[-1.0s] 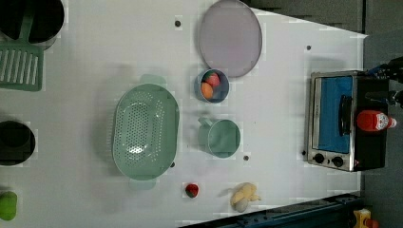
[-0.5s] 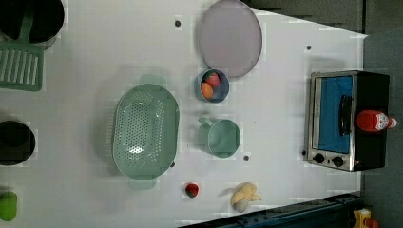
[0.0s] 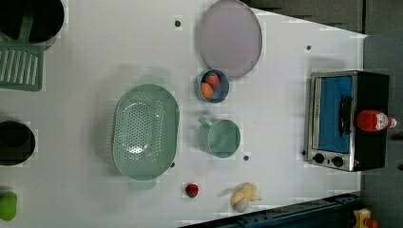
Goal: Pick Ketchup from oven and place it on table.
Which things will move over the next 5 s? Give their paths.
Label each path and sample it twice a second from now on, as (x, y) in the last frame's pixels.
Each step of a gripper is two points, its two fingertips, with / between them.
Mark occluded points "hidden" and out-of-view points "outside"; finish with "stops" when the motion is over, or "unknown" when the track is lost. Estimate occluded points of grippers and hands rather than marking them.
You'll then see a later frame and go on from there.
red ketchup bottle: (375, 121) (375, 121) (375, 121) (377, 121) (381, 121) (387, 118) (382, 109) (321, 120) (274, 127) (267, 124) (265, 121)
black two-finger gripper: (390, 137)/(397, 167) (394, 118)/(401, 147) outside (387, 108)/(388, 131) (386, 110)/(387, 131) (388, 108)/(390, 127) (381, 97)/(385, 118) (317, 108)/(322, 130) (268, 118)/(274, 135) (267, 112)/(273, 130) (287, 97)/(294, 121)

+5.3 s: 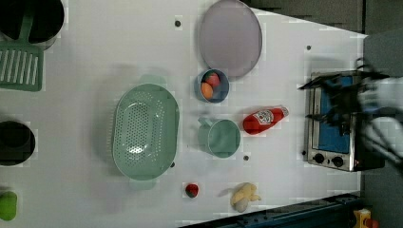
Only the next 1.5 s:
black two-finger gripper: (298, 88)/(305, 117) (371, 80)/(375, 119) (384, 86)/(391, 126) (376, 89)/(384, 127)

